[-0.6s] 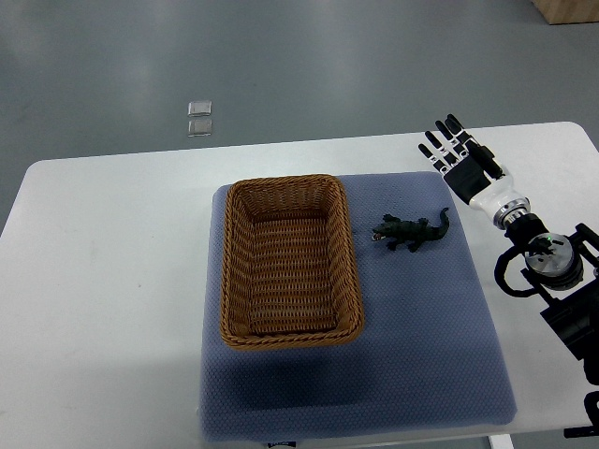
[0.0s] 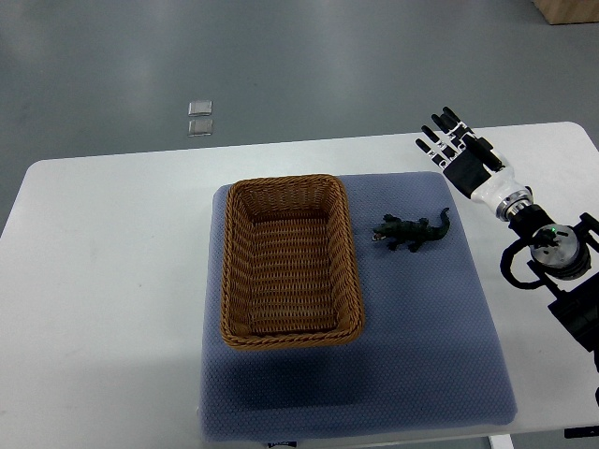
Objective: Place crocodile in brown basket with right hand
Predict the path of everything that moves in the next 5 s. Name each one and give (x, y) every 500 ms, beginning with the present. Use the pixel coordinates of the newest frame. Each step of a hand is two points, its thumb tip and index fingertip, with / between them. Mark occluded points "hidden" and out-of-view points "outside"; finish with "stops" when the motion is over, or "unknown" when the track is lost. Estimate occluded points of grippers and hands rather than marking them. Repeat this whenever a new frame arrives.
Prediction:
dark green toy crocodile: (412, 230) (412, 230) (412, 230) (412, 230) (412, 230) (416, 229) (419, 228) (423, 227) (442, 180) (423, 145) (339, 163)
black and white robot hand: (466, 138)/(446, 109) (447, 166)/(418, 127) (427, 193)/(390, 145) (422, 214)/(384, 168) (420, 234)/(384, 193) (421, 237)/(392, 199) (423, 240)/(401, 205) (424, 243)/(409, 211) (448, 195)/(425, 169) (433, 159)/(404, 133) (348, 177)/(321, 149)

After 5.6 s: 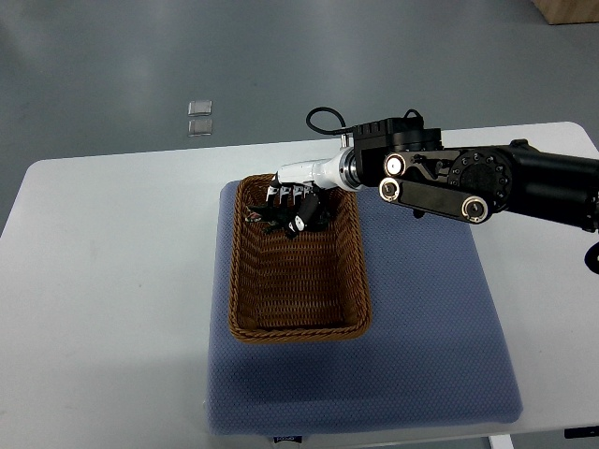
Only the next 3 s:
dark green toy crocodile: (285, 217) (294, 242) (299, 248) stops
black and white robot hand: (291, 232)/(269, 203) (300, 254)/(278, 228) (322, 230)/(284, 184) (347, 60)/(359, 2) (467, 60)/(459, 25) (494, 91)/(479, 61) (504, 94)/(489, 64)

